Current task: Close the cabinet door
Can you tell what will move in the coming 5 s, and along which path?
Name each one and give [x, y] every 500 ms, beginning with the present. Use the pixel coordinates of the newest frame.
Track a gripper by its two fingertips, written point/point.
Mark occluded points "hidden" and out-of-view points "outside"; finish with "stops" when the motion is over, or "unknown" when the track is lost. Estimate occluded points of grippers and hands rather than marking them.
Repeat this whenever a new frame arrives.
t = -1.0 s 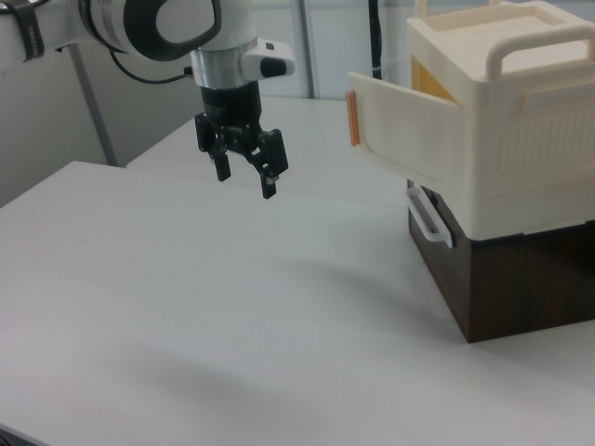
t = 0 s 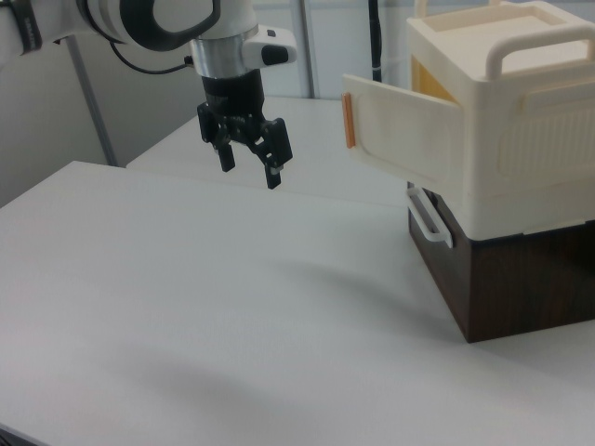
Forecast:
cream cabinet door with orange handle: [403, 134] [402, 134] [403, 134] [407, 133] [411, 131] [417, 129] [428, 128] [435, 126] stops
gripper: [275, 185]/[233, 170] [272, 187]/[238, 175] [292, 180]/[279, 175] [342, 156]/[335, 154] [370, 145]/[364, 142] [395, 135]/[389, 131] [408, 132]/[402, 128] [429, 126]/[423, 122] [427, 125]/[421, 122] [385, 155]/[379, 151] [302, 184]/[290, 179]

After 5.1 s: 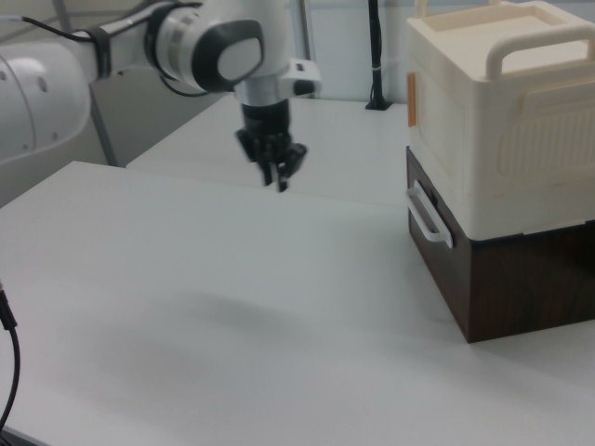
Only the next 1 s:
gripper: [283, 190]/[270, 185] [243, 200]/[211, 188] [236, 203]/[191, 191]

